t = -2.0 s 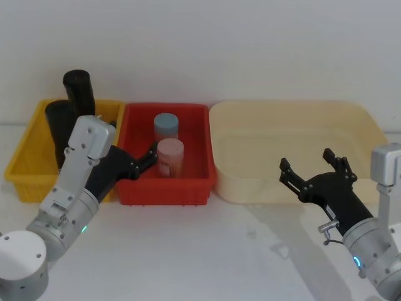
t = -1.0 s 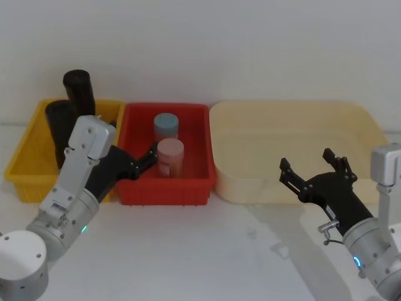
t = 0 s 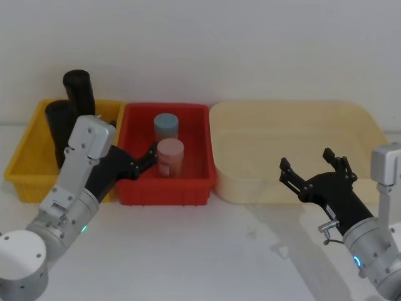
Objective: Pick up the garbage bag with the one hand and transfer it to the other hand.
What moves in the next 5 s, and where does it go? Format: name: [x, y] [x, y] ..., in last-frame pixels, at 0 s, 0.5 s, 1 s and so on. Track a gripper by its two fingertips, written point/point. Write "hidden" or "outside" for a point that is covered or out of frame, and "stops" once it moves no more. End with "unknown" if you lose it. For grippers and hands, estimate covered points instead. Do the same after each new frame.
robot's left gripper: [118, 122]/[157, 143] [100, 120]/[140, 144] [36, 114]/[79, 134] [12, 112]/[55, 129] [24, 118]/[63, 131] [36, 119]/[72, 131] [55, 115]/[90, 127] [58, 108]/[94, 120] [59, 106]/[95, 118] stops
robot's right gripper: [283, 162]/[324, 151] [274, 155]/[312, 146] [245, 140]/[279, 131] [203, 126]/[236, 117] [184, 122]/[216, 112] [170, 120]/[202, 108] [157, 128]/[188, 114] [142, 153]/[171, 135] [134, 158]/[163, 140] [139, 142]/[169, 122] [146, 142]/[176, 122]

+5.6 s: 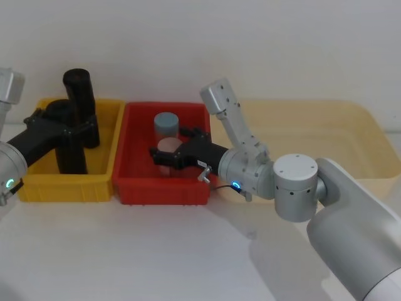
black garbage bag roll: [66, 140] [67, 140] [69, 141] [71, 141] [72, 137] [74, 107] [97, 60] [151, 46] [224, 55] [279, 65] [302, 70]
pink-lidded toothpick jar: [170, 159] [170, 159] [168, 160] [167, 161] [167, 158] [171, 137] [211, 101] [275, 88] [321, 130] [340, 154] [345, 151]
robot's left gripper: [60, 105]/[96, 118] [60, 105]/[96, 118] [65, 106]/[92, 116] [70, 108]/[86, 114] [71, 109]/[84, 113] [70, 72]/[83, 76] [88, 14]/[102, 19] [145, 4]/[157, 9] [224, 17]/[235, 20] [289, 28]/[299, 30] [309, 34]/[320, 36]
robot's right gripper: [150, 150]/[179, 130] [150, 158]/[178, 137] [154, 158]/[172, 144] [154, 159]/[172, 145] [153, 160]/[171, 145] [156, 136]/[174, 120] [193, 91]/[214, 75] [260, 78]/[285, 64] [324, 91]/[350, 80] [339, 100]/[377, 85] [333, 102]/[370, 85]

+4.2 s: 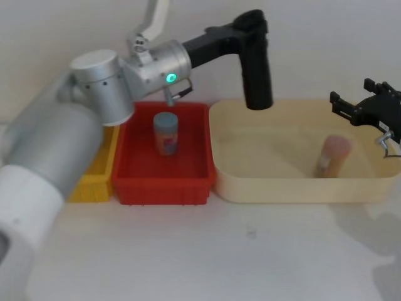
black garbage bag roll: [254, 60] [295, 68] [307, 72] [308, 73] [310, 74] [311, 74] [311, 74] [309, 75] [305, 76] [301, 77] [301, 81]
pink-lidded toothpick jar: [333, 158] [345, 151] stops
robot's left gripper: [256, 22]/[267, 25] [300, 31]/[311, 33] [312, 35]/[323, 38] [316, 37]/[327, 39] [317, 37]/[328, 40] [317, 37]/[328, 40] [317, 37]/[328, 40] [317, 37]/[328, 40] [317, 37]/[328, 40] [317, 37]/[328, 40] [316, 37]/[332, 41]
robot's right gripper: [333, 95]/[364, 82] [340, 101]/[378, 86] [328, 101]/[364, 83] [312, 100]/[345, 80] [300, 93]/[333, 77] [305, 82]/[340, 68] [295, 81]/[328, 65] [282, 79]/[315, 62] [284, 74]/[305, 63] stops

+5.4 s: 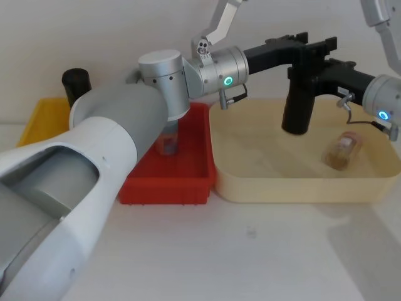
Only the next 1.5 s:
black garbage bag roll: [303, 90] [283, 122] [251, 148] [252, 149]
robot's right gripper: [290, 71]/[311, 61] [319, 69]/[340, 62] [328, 71]/[354, 64] [326, 72]/[363, 64]

